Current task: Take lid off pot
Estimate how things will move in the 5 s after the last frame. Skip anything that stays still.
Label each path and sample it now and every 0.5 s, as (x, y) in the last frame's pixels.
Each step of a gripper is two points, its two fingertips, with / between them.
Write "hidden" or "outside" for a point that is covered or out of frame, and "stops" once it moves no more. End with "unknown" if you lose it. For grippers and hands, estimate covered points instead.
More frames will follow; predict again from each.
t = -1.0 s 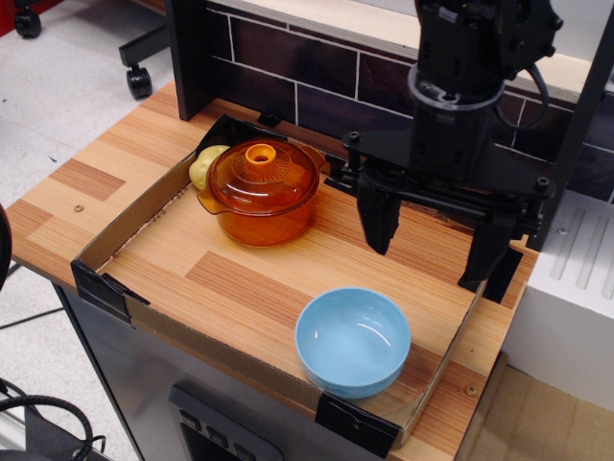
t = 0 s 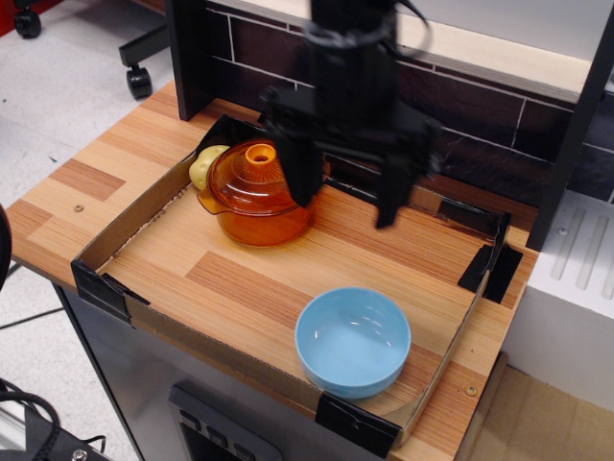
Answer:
transparent orange lid: (263, 177) (263, 177) (263, 177) (263, 177) (263, 177) (270, 182) (277, 187) (286, 189) (307, 181) (374, 219) (411, 239)
transparent orange pot: (264, 194) (264, 194) (264, 194) (264, 194) (264, 194) (271, 200) (279, 206) (285, 211) stops
black robot gripper: (304, 206)/(383, 228) (257, 162)/(327, 182) (227, 143)/(287, 156) (230, 148)/(288, 161) (229, 173)/(291, 193) (239, 178)/(290, 194) (248, 182)/(289, 195) (259, 185)/(294, 194) (280, 179)/(319, 187) (351, 217)/(389, 227) (392, 237)/(427, 249)

